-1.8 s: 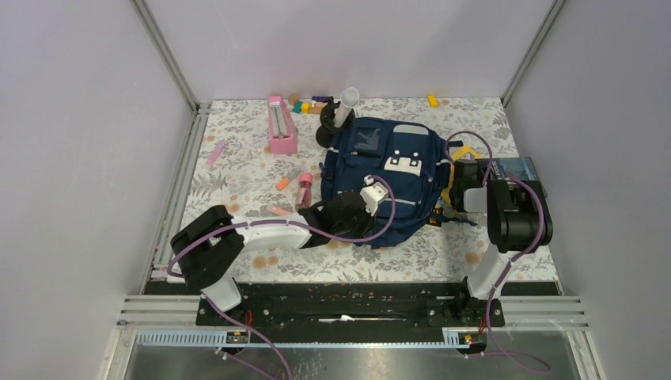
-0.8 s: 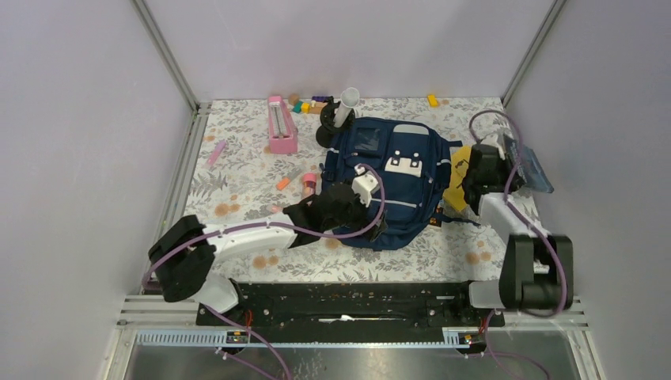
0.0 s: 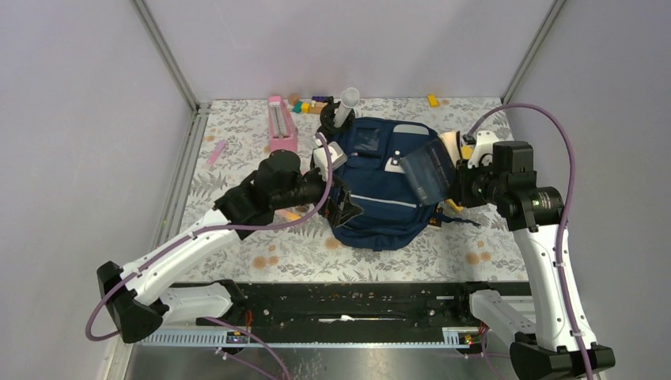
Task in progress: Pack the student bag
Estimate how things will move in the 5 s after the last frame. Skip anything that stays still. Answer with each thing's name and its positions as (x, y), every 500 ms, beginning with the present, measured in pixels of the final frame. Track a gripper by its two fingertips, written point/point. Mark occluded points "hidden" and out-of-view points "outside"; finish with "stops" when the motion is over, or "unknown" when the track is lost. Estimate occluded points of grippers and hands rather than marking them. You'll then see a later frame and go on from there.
dark blue book: (431, 170) (382, 195) (358, 230) (356, 240) (354, 245) (347, 242) (349, 234) (351, 224) (355, 213) (367, 208) (427, 200)
robot's left gripper: (345, 184)/(364, 210) (351, 178)/(363, 208) (350, 195)/(354, 227) (347, 207)/(342, 236) (358, 222)/(344, 243) (351, 240)/(347, 244) (351, 229)/(350, 232) (348, 221)/(345, 225) (347, 210)/(344, 214) (348, 179)/(345, 210) (336, 187)/(351, 217)
robot's right gripper: (448, 192)/(453, 191) (404, 217)/(406, 214) (389, 244)/(390, 240) (394, 253)/(393, 248) (395, 257)/(395, 252) (386, 249)/(386, 245) (376, 244)/(379, 229) (359, 231)/(365, 203) (354, 226)/(356, 203) (363, 210)/(365, 207) (434, 188)/(439, 188)

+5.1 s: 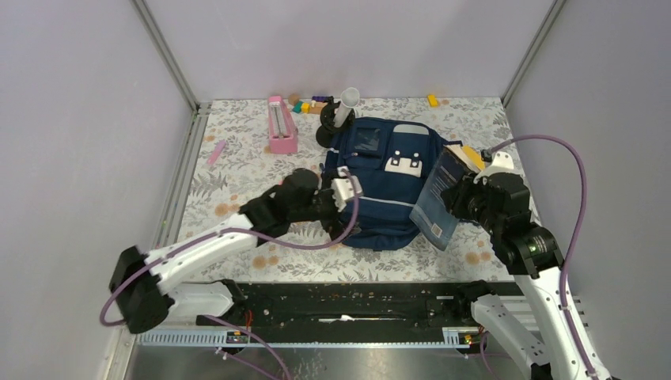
dark blue book: (445, 197) (451, 206) (450, 211) (450, 213) (452, 218) (449, 225) (418, 233) (398, 212) (384, 205) (383, 196) (384, 200)
robot's left gripper: (347, 198)/(360, 228) (368, 207)/(375, 228) (372, 217)/(377, 234) (369, 225)/(372, 234) (372, 227)/(372, 227) (377, 197)/(378, 197) (383, 162)/(383, 163) (388, 163)/(388, 163) (389, 170)/(389, 170) (384, 175)/(384, 175) (384, 178)/(385, 178)
robot's right gripper: (444, 192)/(448, 193) (453, 202)/(457, 203) (452, 208)/(456, 209) (452, 208)/(456, 209) (454, 212)/(458, 214) (451, 220)/(455, 221) (416, 229)/(418, 230) (403, 203)/(404, 205) (389, 195)/(392, 197) (391, 184)/(407, 190) (400, 207)/(418, 215)

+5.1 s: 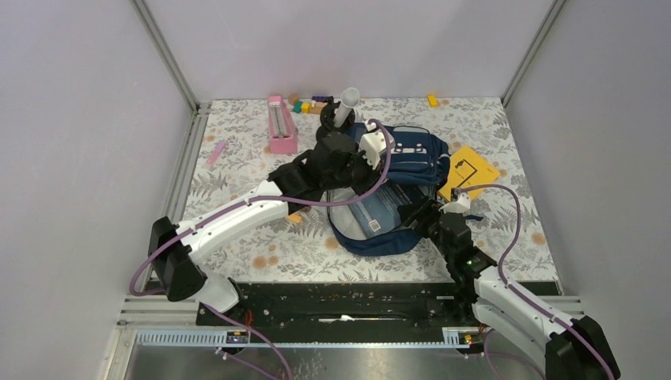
robot's left gripper: (384, 178)/(385, 179) (384, 178)/(385, 179) (383, 177)/(384, 178) (382, 175)/(382, 176) (377, 175)/(377, 176) (376, 177)/(377, 178) (375, 179)/(376, 180) (372, 178)/(372, 179) stops
robot's right gripper: (399, 207)/(416, 215) (402, 213)/(411, 219) (399, 181)/(404, 183) (398, 189)/(419, 194) (435, 211)/(459, 224) (463, 188)/(477, 208) (468, 187)/(476, 209) (467, 182)/(470, 202) (466, 179)/(467, 198) (463, 174)/(464, 188) (460, 175)/(460, 182)

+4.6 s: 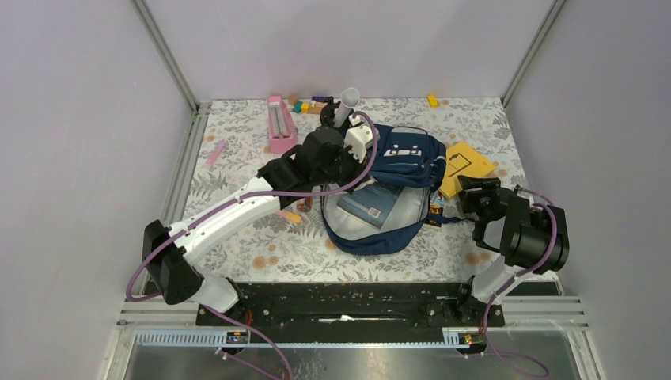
yellow book: (463, 170) (461, 165) (461, 162) (477, 170) (480, 183) (470, 188) (461, 188) (459, 188) (461, 188) (462, 189) (441, 204)
robot's right gripper: (460, 175)/(460, 188) (460, 175)/(460, 180) (463, 172)/(463, 174) (484, 180)/(485, 181) (486, 193)/(488, 195) (480, 190)/(482, 191) (468, 185)/(471, 186) (462, 185)/(471, 188) (457, 188)/(462, 189) (467, 190)/(471, 191) (443, 213)/(446, 214)

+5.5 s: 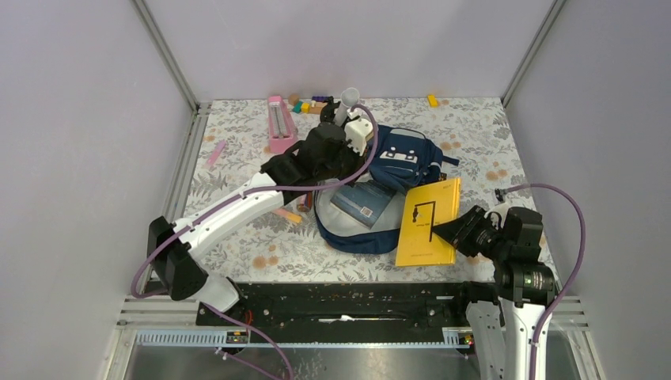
yellow book: (429, 223) (418, 233) (402, 231) (379, 215) (373, 197) (367, 187) (368, 189) (372, 194) (373, 194) stops
robot's left gripper: (366, 168)/(367, 168) (373, 156)/(374, 157) (378, 157)/(379, 157) (374, 166)/(375, 166) (372, 169)/(372, 169) (372, 169)/(372, 169) (370, 170)/(371, 170) (369, 169)/(370, 170) (368, 170)/(369, 170) (367, 170)/(367, 170) (362, 174)/(362, 174)
robot's right gripper: (433, 228)/(435, 230) (424, 238)/(426, 239) (409, 232)/(410, 234) (385, 215)/(387, 217) (379, 192)/(381, 194) (373, 180)/(374, 182) (372, 180)/(382, 191) (376, 185)/(397, 198) (385, 192)/(411, 201) (432, 193)/(458, 205) (434, 205)/(454, 221)

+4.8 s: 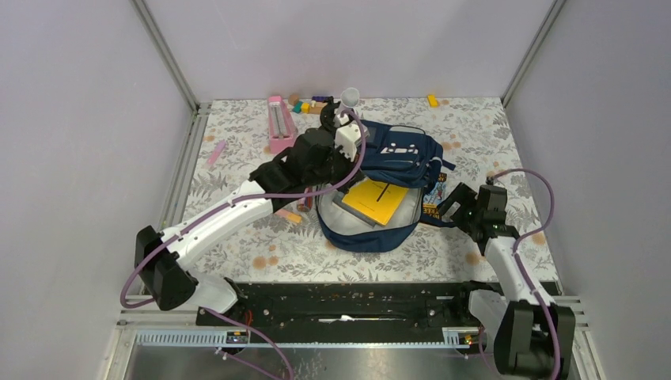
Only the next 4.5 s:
navy blue backpack: (376, 186) (376, 186) (375, 187) (374, 187) (371, 187) (368, 187) (367, 187) (366, 187) (360, 188) (348, 190)
dark blue book: (368, 193) (367, 194) (366, 194) (364, 194) (359, 195) (355, 196) (354, 196) (354, 196) (347, 197) (333, 198)
yellow book: (379, 195) (378, 196) (377, 196) (375, 196) (370, 197) (365, 197) (365, 197) (364, 197) (358, 199) (344, 199)
pink-capped tube: (305, 192) (305, 192) (305, 192) (305, 192) (302, 192) (299, 192) (297, 192) (297, 192) (291, 193) (279, 189)
pink and orange highlighter: (287, 214) (287, 214) (287, 214) (287, 214) (286, 214) (285, 213) (284, 213) (284, 213) (278, 212) (266, 208)
robot's left gripper: (363, 175)/(363, 175) (362, 173)/(362, 173) (361, 172)/(361, 172) (360, 172)/(360, 173) (357, 173)/(358, 173) (342, 159)/(343, 160) (342, 159)/(342, 159) (340, 158)/(341, 158) (330, 151)/(331, 151) (318, 147)/(319, 147)
robot's right gripper: (438, 206)/(460, 222) (430, 206)/(448, 220) (430, 203)/(446, 216) (423, 198)/(435, 212) (431, 196)/(443, 208) (430, 202)/(452, 212) (423, 210)/(447, 216) (429, 215)/(456, 218) (404, 216)/(427, 206) (405, 219)/(425, 204)

